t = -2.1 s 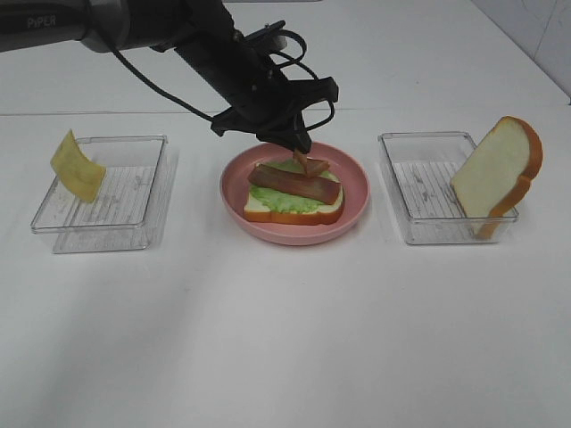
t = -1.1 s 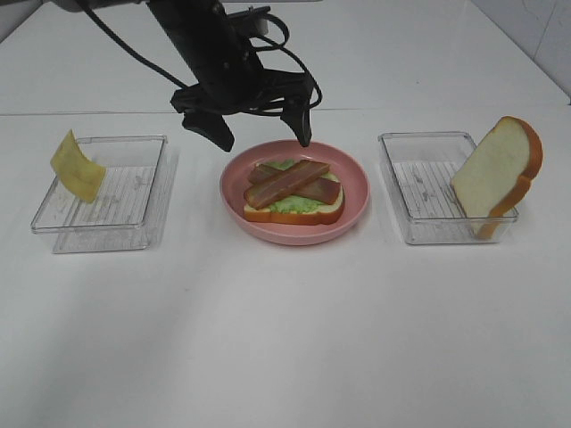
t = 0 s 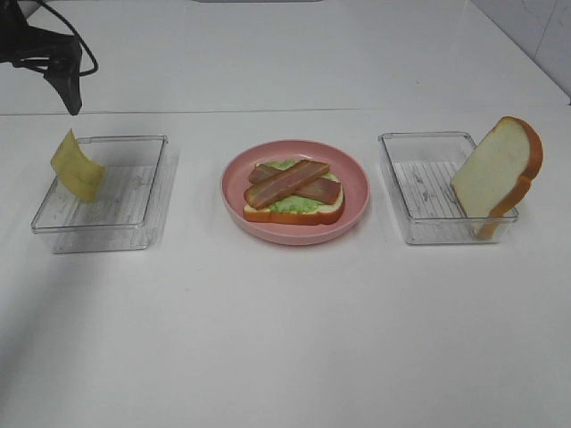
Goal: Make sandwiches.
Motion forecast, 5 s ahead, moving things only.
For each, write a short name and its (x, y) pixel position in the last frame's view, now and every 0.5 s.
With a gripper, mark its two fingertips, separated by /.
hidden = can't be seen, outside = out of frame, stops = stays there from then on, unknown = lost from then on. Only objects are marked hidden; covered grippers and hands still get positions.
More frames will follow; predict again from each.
yellow cheese slice: (78, 168) (78, 168) (78, 168) (78, 168) (78, 168) (79, 170) (94, 100) (219, 93) (292, 127) (321, 160) (309, 172)
left gripper: (0, 112)/(74, 115) (21, 141)/(101, 142) (32, 146)/(95, 147) (43, 152)/(90, 152) (54, 157)/(84, 158) (65, 157)/(74, 158) (83, 85)/(87, 86) (208, 78)/(213, 78) (281, 114)/(286, 113) (308, 149)/(314, 148) (291, 162)/(297, 161)

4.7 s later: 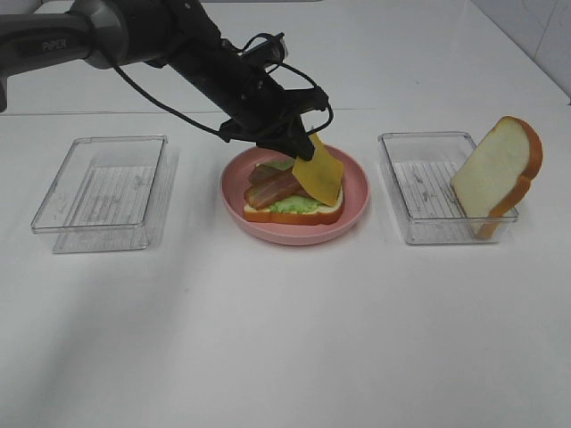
yellow cheese slice: (319, 171) (302, 172) (297, 177) stops
left gripper: (304, 160)/(310, 159) (282, 164)/(288, 163) (240, 140)/(302, 144) (94, 61)/(172, 72) (0, 43)/(13, 50) outside outside outside outside outside outside

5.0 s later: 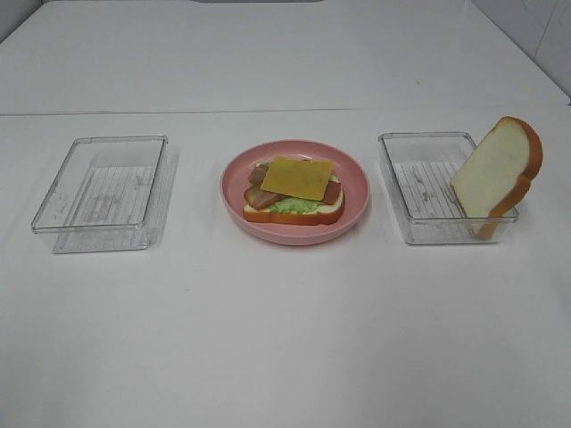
white bread slice: (497, 175) (497, 175) (497, 175) (497, 175) (497, 175) (493, 171) (484, 161) (448, 81) (342, 62) (309, 118) (292, 154)
right gripper: outside (525, 91)/(569, 98) (491, 132)/(569, 136) (495, 118)/(569, 131) (487, 147)/(549, 156) (490, 154)/(529, 153) (489, 145)/(514, 144) (462, 64)/(484, 70) (359, 51)/(378, 62) (323, 103)/(341, 112) (302, 139)/(320, 148)

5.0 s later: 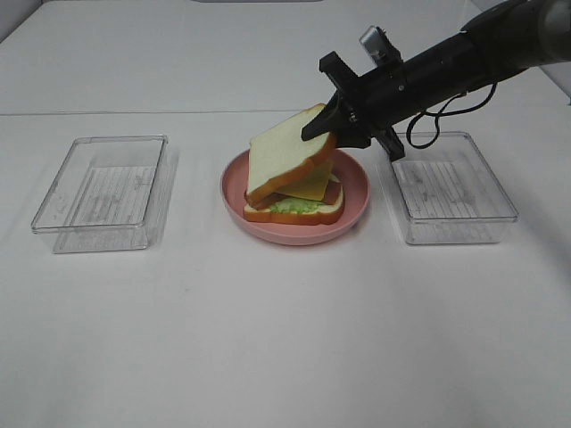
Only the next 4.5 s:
white bread slice: (292, 154) (294, 161) (297, 167) (300, 174) stops
right gripper: (302, 139)/(320, 148) (338, 127)/(375, 134) (374, 114)/(430, 119) (410, 102)/(485, 105) (492, 108)/(569, 110) (569, 161)/(569, 169) outside outside outside outside

